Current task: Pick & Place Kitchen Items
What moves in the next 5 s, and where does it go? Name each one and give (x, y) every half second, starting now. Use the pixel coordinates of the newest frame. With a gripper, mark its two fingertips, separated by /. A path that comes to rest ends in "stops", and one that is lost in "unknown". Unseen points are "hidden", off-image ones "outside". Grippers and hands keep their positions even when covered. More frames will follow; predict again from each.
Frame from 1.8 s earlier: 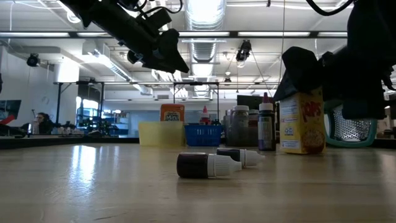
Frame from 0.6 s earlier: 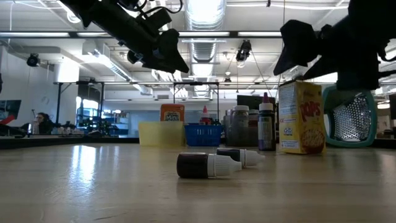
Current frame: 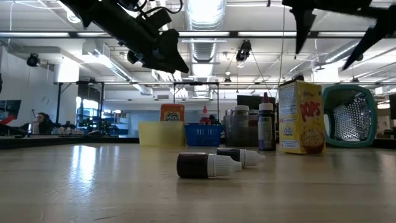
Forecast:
yellow Pops cereal box: (302, 118) (302, 118) (302, 118) (302, 118) (302, 118) (302, 118) (301, 118) (292, 117) (277, 116) (277, 116) (273, 116)
robot's left gripper: (174, 71)/(187, 70) (174, 71)/(187, 70) (174, 71)/(187, 70) (174, 71)/(187, 70) (174, 71)/(187, 70) (176, 73)/(189, 70) (174, 77)/(187, 74) (174, 78)/(186, 75) stops
robot's right gripper: (339, 70)/(296, 54) (346, 27)/(304, 42) (342, 20)/(309, 46) (358, 42)/(324, 59) (360, 65)/(328, 74) (349, 90)/(326, 97) (337, 112)/(318, 114) (336, 114)/(315, 125) (333, 105)/(311, 121) (310, 120)/(291, 125) (304, 151)/(284, 147)

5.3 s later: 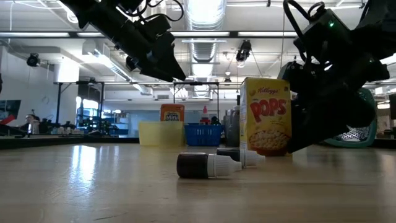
yellow Pops cereal box: (266, 116) (264, 114) (263, 111) (261, 108) (253, 99) (251, 95) (248, 93) (248, 93) (248, 93) (232, 89) (206, 81)
robot's left gripper: (172, 80)/(184, 78) (172, 80)/(184, 78) (177, 81)/(187, 75) (190, 65)/(195, 50) (217, 77)/(221, 60) (234, 77)/(238, 62) (242, 73)/(248, 60) (242, 73)/(247, 63) (242, 73)/(246, 64) (227, 73)/(230, 64) (195, 55)/(195, 50)
robot's right gripper: (288, 153)/(271, 149) (281, 148)/(268, 146) (275, 144)/(268, 143) (270, 136)/(264, 137) (261, 127)/(256, 128) (256, 122)/(251, 123) (254, 119)/(249, 121) (254, 119)/(249, 121) (253, 118)/(249, 121) (278, 121)/(267, 132) (310, 141)/(297, 152)

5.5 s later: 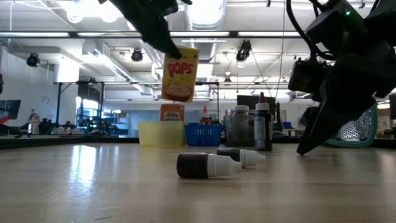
yellow Pops cereal box: (180, 74) (174, 85) (172, 93) (170, 109) (170, 121) stops
robot's left gripper: (180, 59)/(180, 58) (175, 69)/(174, 69) (170, 79)/(169, 80) (169, 92)/(168, 96) (170, 105)/(170, 109) (170, 106)/(169, 109) (170, 105)/(168, 110) (172, 96)/(172, 103) (172, 84)/(177, 89) (172, 69)/(175, 72) (178, 26)/(181, 26)
robot's right gripper: (313, 142)/(301, 155) (329, 143)/(324, 154) (326, 118)/(324, 132) (322, 114)/(321, 129) (320, 113)/(320, 130) stops

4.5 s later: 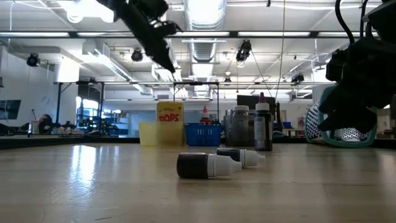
robot's left gripper: (172, 69)/(175, 72) (178, 26)/(181, 26) (169, 3)/outside (141, 10)/(144, 1) (140, 38)/(144, 33) (172, 51)/(165, 40) (207, 71)/(192, 62) (212, 110)/(200, 109) (213, 115)/(199, 117) (225, 141)/(216, 152) (227, 156)/(223, 168)
robot's right gripper: (320, 112)/(319, 129) (320, 111)/(319, 130) (314, 108)/(311, 119) (300, 96)/(298, 102) (293, 91)/(293, 94) (296, 82)/(294, 85) (296, 83)/(294, 86) (297, 86)/(295, 88) (297, 92)/(295, 95) (294, 90)/(293, 92) (293, 90)/(292, 91)

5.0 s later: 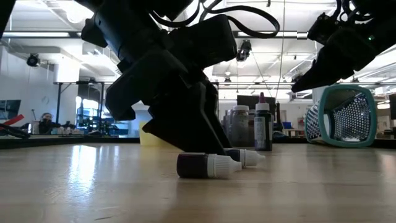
small dark blue dropper bottle with white cap: (240, 158) (240, 158) (240, 157) (243, 146) (249, 105) (240, 54) (232, 32) (230, 27) (232, 25) (233, 22) (233, 18)
robot's left gripper: (227, 156)/(223, 168) (226, 158)/(224, 165) (226, 159)/(225, 164) (225, 156)/(224, 160) (244, 113)/(242, 105) (230, 65)/(229, 52) (221, 28)/(220, 14) (223, 35)/(222, 22) (226, 33)/(226, 20) (226, 29)/(225, 16) (229, 26)/(228, 12)
robot's right gripper: (293, 90)/(292, 91) (293, 90)/(292, 91) (293, 90)/(293, 91) (295, 93)/(294, 94) (299, 73)/(293, 77) (299, 49)/(294, 51) (260, 25)/(252, 25) (245, 23)/(235, 21) (241, 15)/(236, 14) stops

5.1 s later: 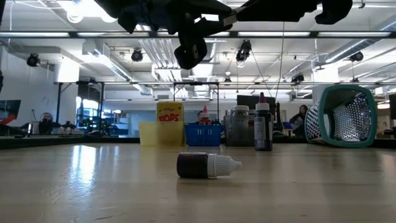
small dark blue dropper bottle with white cap: (233, 17) (233, 17) (234, 20) (230, 34) (221, 56) (214, 77) (213, 102) (210, 113) (211, 124) (213, 133) (214, 134)
robot's left gripper: (229, 26)/(228, 13) (228, 28)/(227, 15) (217, 50)/(215, 25) (182, 45)/(188, 32) (169, 48)/(173, 34) (169, 48)/(173, 36) (169, 49)/(173, 38) stops
robot's right gripper: (239, 17)/(235, 16) (238, 18)/(236, 17) (239, 20)/(237, 19) (233, 37)/(232, 38) (224, 51)/(224, 52) (213, 80)/(214, 80) (213, 100)/(214, 100) (208, 118)/(209, 118) (209, 120)/(210, 120) (210, 133)/(211, 133) (213, 134)/(214, 134)

